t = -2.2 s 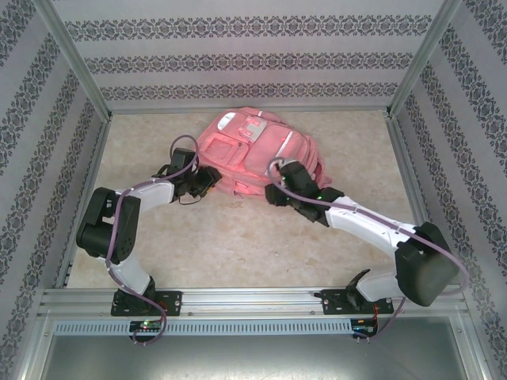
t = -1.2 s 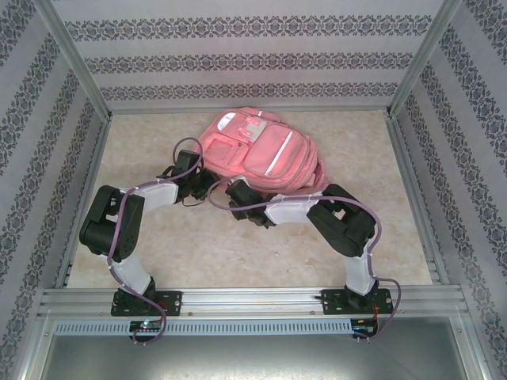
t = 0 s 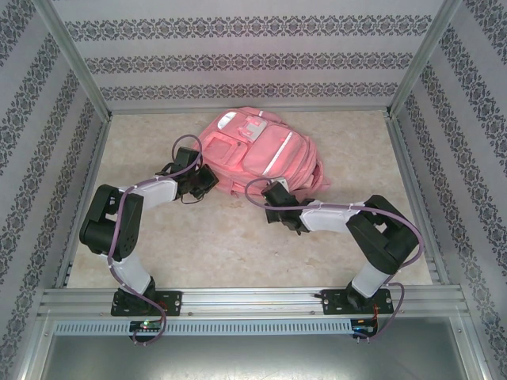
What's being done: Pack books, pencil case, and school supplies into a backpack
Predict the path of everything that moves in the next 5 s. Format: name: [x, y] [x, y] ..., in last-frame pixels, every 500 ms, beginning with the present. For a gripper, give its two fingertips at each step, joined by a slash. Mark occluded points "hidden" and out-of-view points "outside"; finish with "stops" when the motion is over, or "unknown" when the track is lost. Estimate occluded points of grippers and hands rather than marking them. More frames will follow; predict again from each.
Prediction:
pink backpack: [261, 152] [263, 149] [265, 147] [264, 147] [261, 148] [252, 151] [236, 155] [229, 155] [226, 157] [211, 164] [197, 169]
robot's left gripper: [219, 181]/[220, 181] [225, 181]/[225, 180] [230, 178]/[230, 178] [230, 178]/[231, 177] [229, 178]/[230, 177] [198, 175]/[199, 175] [204, 181]/[213, 171] [218, 213]/[227, 196] [227, 194]/[227, 194] [179, 196]/[179, 196] [157, 200]/[164, 186]
robot's right gripper: [276, 205]/[277, 205] [272, 193]/[277, 192] [250, 198]/[260, 194] [239, 194]/[248, 191] [260, 192]/[260, 192] [288, 195]/[289, 195] [267, 204]/[267, 204] [240, 210]/[241, 210] [242, 210]/[243, 210] [259, 195]/[260, 195] [237, 198]/[237, 198]

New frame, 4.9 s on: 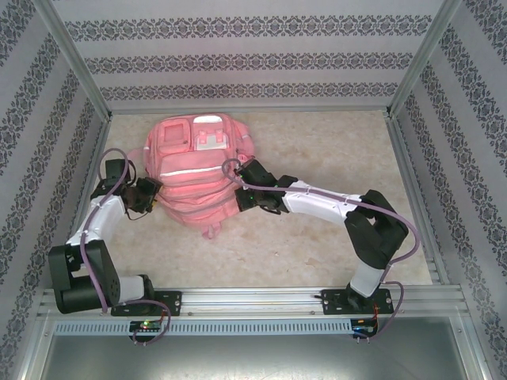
pink backpack: [198, 169] [193, 167] [192, 169] [194, 170] [195, 168] [191, 170] [189, 174] [220, 166] [244, 162] stops
robot's left gripper: [160, 197]/[164, 186] [178, 223]/[183, 208] [182, 216]/[182, 216] [163, 217]/[164, 217] [186, 223]/[190, 207] [190, 216]/[190, 215] [183, 218]/[183, 217] [232, 198]/[233, 197] [238, 193]/[262, 177] [140, 179]/[170, 171] [144, 182]/[171, 179]
robot's right gripper: [241, 196]/[242, 196] [206, 214]/[206, 214] [198, 221]/[198, 221] [242, 194]/[243, 193] [210, 217]/[210, 216] [204, 222]/[205, 221] [243, 190]/[244, 190] [279, 167]/[279, 167] [304, 156]/[322, 159] [326, 164]/[357, 166] [330, 172]/[358, 173]

